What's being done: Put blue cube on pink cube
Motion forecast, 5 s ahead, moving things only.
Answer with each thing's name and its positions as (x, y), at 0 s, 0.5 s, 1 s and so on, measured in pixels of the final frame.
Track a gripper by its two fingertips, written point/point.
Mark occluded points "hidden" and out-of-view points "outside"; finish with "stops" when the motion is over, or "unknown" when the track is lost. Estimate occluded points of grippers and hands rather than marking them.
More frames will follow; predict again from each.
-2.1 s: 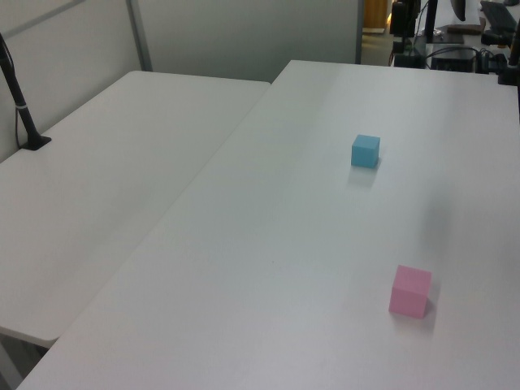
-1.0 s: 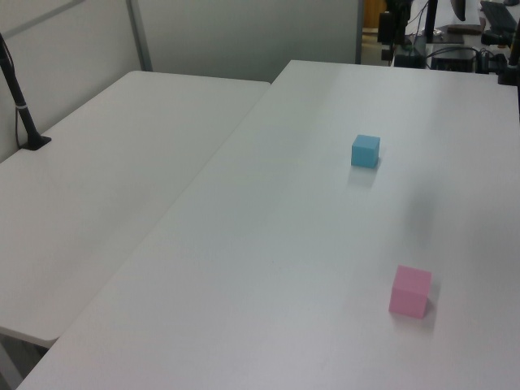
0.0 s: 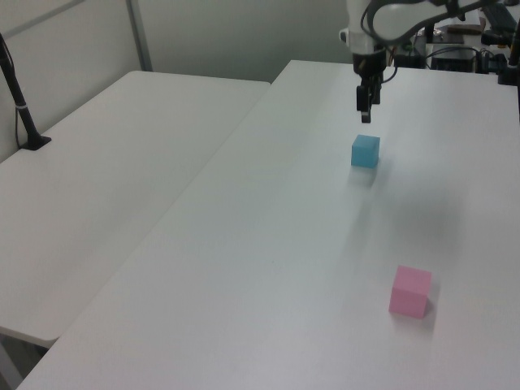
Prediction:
blue cube: (366, 151) (366, 151) (366, 151) (365, 151) (367, 120) (373, 63) (360, 72) (344, 106) (354, 143) (387, 178) (424, 212)
gripper: (376, 106)/(367, 123) (372, 133)/(364, 151) (376, 137)/(369, 154) (368, 145)/(362, 160) (366, 130)/(361, 142) (375, 62)/(369, 72) (360, 73)/(353, 84) (346, 104)/(337, 118) (352, 140)/(344, 157) (388, 176)/(383, 197) (422, 208)/(417, 230)

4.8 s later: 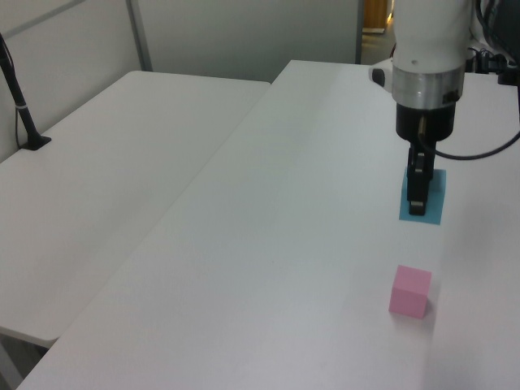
blue cube: (422, 196) (426, 248) (425, 258) (421, 264) (414, 266) stops
gripper: (420, 191)/(416, 214) (426, 242)/(420, 264) (424, 253)/(418, 275) (419, 259)/(415, 281) (415, 260)/(409, 283) (415, 251)/(407, 284) (421, 200)/(412, 232) (429, 127)/(422, 155) (399, 70)/(391, 90) (400, 46)/(392, 63) (395, 43)/(385, 59)

